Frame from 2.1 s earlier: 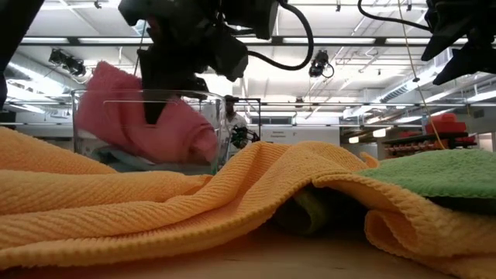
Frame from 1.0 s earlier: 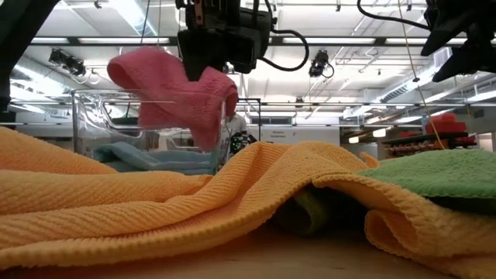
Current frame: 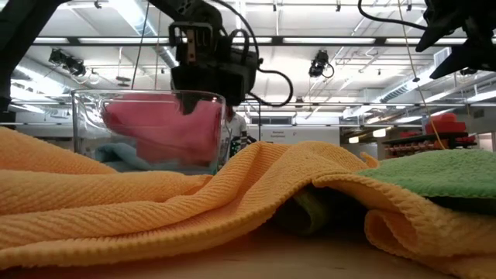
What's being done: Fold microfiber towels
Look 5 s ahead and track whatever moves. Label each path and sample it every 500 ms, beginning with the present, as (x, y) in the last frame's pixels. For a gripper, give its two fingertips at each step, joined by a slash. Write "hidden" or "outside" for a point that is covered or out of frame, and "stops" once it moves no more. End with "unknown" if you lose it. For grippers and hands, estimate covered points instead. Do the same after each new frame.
pink microfiber towel: (164, 129) (154, 139) (153, 143) (153, 143) (161, 145) (174, 147) (180, 147) (179, 147) (174, 146) (174, 145) (177, 143)
clear plastic bin: (151, 138) (151, 138) (151, 138) (151, 138) (152, 138) (166, 137) stops
blue microfiber towel: (153, 164) (153, 166) (153, 166) (153, 166) (155, 166) (167, 166) stops
robot's left gripper: (188, 116)/(188, 114) (175, 136)/(174, 132) (175, 151)/(175, 128) (198, 106)/(195, 82) (191, 138)/(188, 127) (205, 153)/(205, 150) (180, 140)/(180, 139) (162, 144)/(160, 142) (131, 139)/(127, 136) (163, 112)/(162, 110) (192, 150)/(192, 150)
robot's right gripper: (418, 53)/(433, 79) (418, 53)/(433, 79) (418, 52)/(432, 78) (416, 52)/(431, 78) (415, 52)/(430, 78) (414, 50)/(429, 77) (414, 50)/(428, 76) (413, 47)/(426, 74) stops

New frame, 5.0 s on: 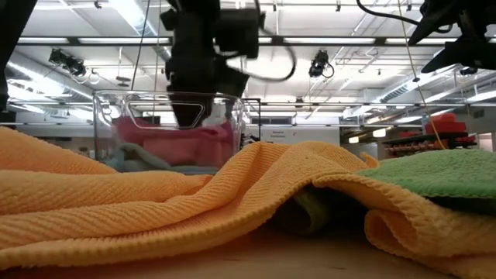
pink microfiber towel: (177, 143) (163, 143) (163, 143) (163, 144) (165, 144) (165, 144) (165, 143) (164, 143) (163, 143) (163, 134) (162, 127)
clear plastic bin: (168, 137) (152, 136) (152, 136) (152, 136) (152, 136) (152, 136) (152, 136) (150, 136) stops
blue microfiber towel: (168, 166) (155, 167) stops
robot's left gripper: (192, 150)/(192, 150) (175, 143)/(175, 142) (181, 115)/(176, 104) (192, 127)/(187, 118) (196, 152)/(198, 149) (202, 117)/(202, 114) (168, 139)/(156, 134) (174, 146)/(158, 149) (178, 153)/(164, 157) (163, 150)/(162, 150) (167, 110)/(165, 109)

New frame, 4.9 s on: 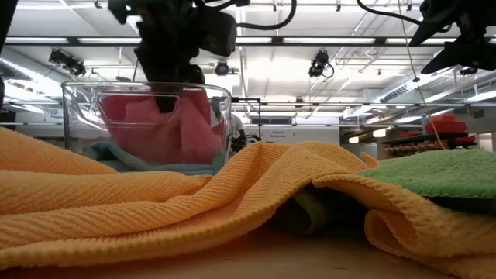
pink microfiber towel: (163, 127) (159, 128) (153, 131) (150, 133) (150, 133) (150, 133) (149, 134) (150, 134) (155, 132) (161, 134) (184, 135)
clear plastic bin: (147, 134) (147, 134) (147, 134) (147, 134) (147, 134) (147, 134) (147, 134) (147, 134) (149, 134) (155, 133) (180, 131)
blue microfiber towel: (153, 167) (153, 167) (151, 167) (151, 167) (151, 167) (151, 167) (151, 167) (151, 167) (153, 167) (158, 168) (179, 168)
robot's left gripper: (167, 117)/(166, 116) (153, 117)/(151, 116) (163, 116)/(151, 104) (186, 111)/(185, 88) (193, 103)/(209, 87) (197, 120)/(214, 115) (172, 132)/(186, 131) (182, 133)/(183, 133) (223, 115)/(223, 115) (221, 126)/(221, 126) (241, 129)/(251, 126)

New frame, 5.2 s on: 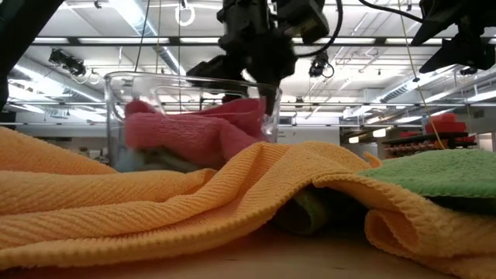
pink microfiber towel: (196, 135) (199, 135) (199, 135) (199, 135) (199, 135) (198, 135) (197, 136) (201, 130) (206, 124) stops
robot's left gripper: (244, 124)/(266, 115) (197, 110)/(204, 100) (163, 107)/(158, 97) (157, 107)/(136, 92) (165, 107)/(147, 103) (154, 118)/(138, 116) (146, 123)/(141, 123) (155, 100)/(154, 99) (179, 96)/(177, 92) (206, 78)/(201, 60) (236, 132)/(236, 129)
robot's right gripper: (414, 47)/(422, 73) (416, 48)/(421, 73) (404, 49)/(413, 72) (403, 49)/(413, 73) (403, 49)/(413, 73) (403, 49)/(412, 72) (403, 49)/(412, 72) (403, 49)/(412, 72) (403, 48)/(412, 71) (404, 47)/(412, 71) (407, 47)/(415, 72)

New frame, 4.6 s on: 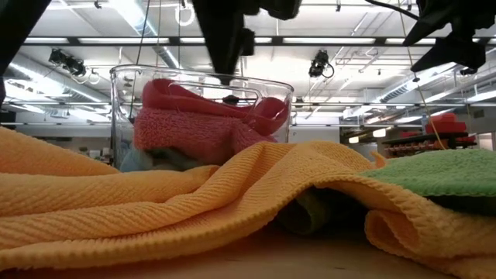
pink microfiber towel: (207, 126) (207, 126) (207, 126) (207, 127) (207, 128) (205, 133) (203, 135) stops
robot's left gripper: (222, 85)/(217, 69) (238, 132)/(238, 128) (239, 141)/(241, 136) (240, 146)/(241, 143) (242, 132)/(242, 132) (242, 127)/(242, 123) (213, 120)/(206, 94) (177, 112)/(169, 92) (215, 72)/(215, 51) outside outside

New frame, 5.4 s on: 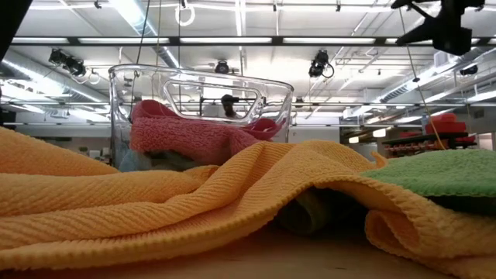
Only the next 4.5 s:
robot's left gripper: outside outside outside outside (281, 22)/(282, 22) (258, 25)/(258, 25) (228, 22)/(228, 21) (233, 54)/(233, 54) (225, 71)/(226, 71) (206, 88)/(207, 88)
robot's right gripper: (393, 12)/(398, 45) outside/(386, 9) outside/(378, 5) (346, 49)/(359, 71) (334, 90)/(344, 105) (298, 90)/(310, 102) (294, 94)/(307, 105) (296, 112)/(308, 120) (311, 120)/(322, 127) (312, 136)/(324, 142)

